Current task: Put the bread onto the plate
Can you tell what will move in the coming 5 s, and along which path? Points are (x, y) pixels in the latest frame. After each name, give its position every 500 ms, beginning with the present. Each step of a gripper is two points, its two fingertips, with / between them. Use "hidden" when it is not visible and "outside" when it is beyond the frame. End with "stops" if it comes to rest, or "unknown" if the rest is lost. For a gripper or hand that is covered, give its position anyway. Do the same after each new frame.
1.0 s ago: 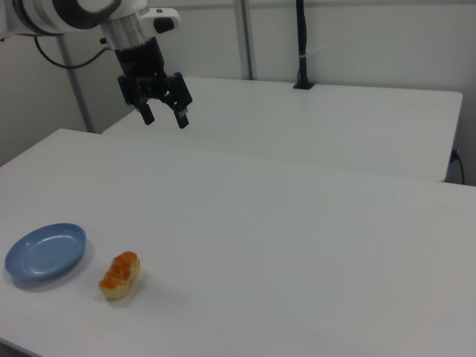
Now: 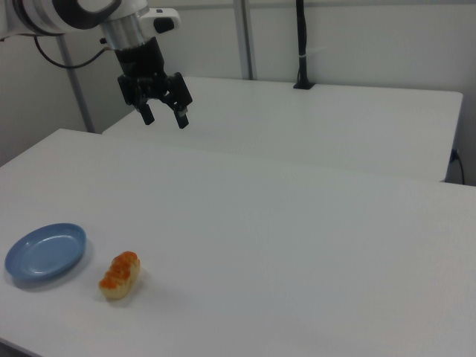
golden bread roll: (120, 275) (120, 275) (120, 275) (120, 275) (120, 275) (120, 275) (120, 275) (120, 275) (120, 275) (115, 276) (96, 266)
gripper: (183, 127)/(152, 124) (183, 127)/(152, 124) (183, 127)/(151, 124) (183, 127)/(151, 125) (179, 132)/(147, 129) (154, 150)/(115, 151) (126, 204)/(86, 201) (130, 246)/(93, 245) (134, 264)/(99, 262) (126, 271)/(109, 270) (92, 243)/(85, 242)

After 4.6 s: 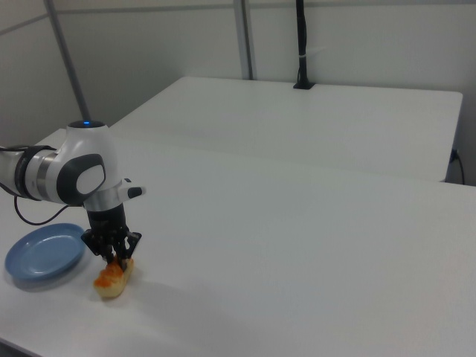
golden bread roll: (115, 276) (91, 263) (68, 250) (48, 240) (51, 247) stops
gripper: (123, 271)/(112, 270) (80, 236)/(73, 236) (53, 225)/(48, 224) (55, 236)/(50, 235) (61, 240)/(43, 235) (66, 229)/(41, 222) (107, 168)/(86, 160) (170, 132)/(144, 124) (190, 133)/(158, 128) (197, 125)/(165, 116) (191, 122)/(159, 113)

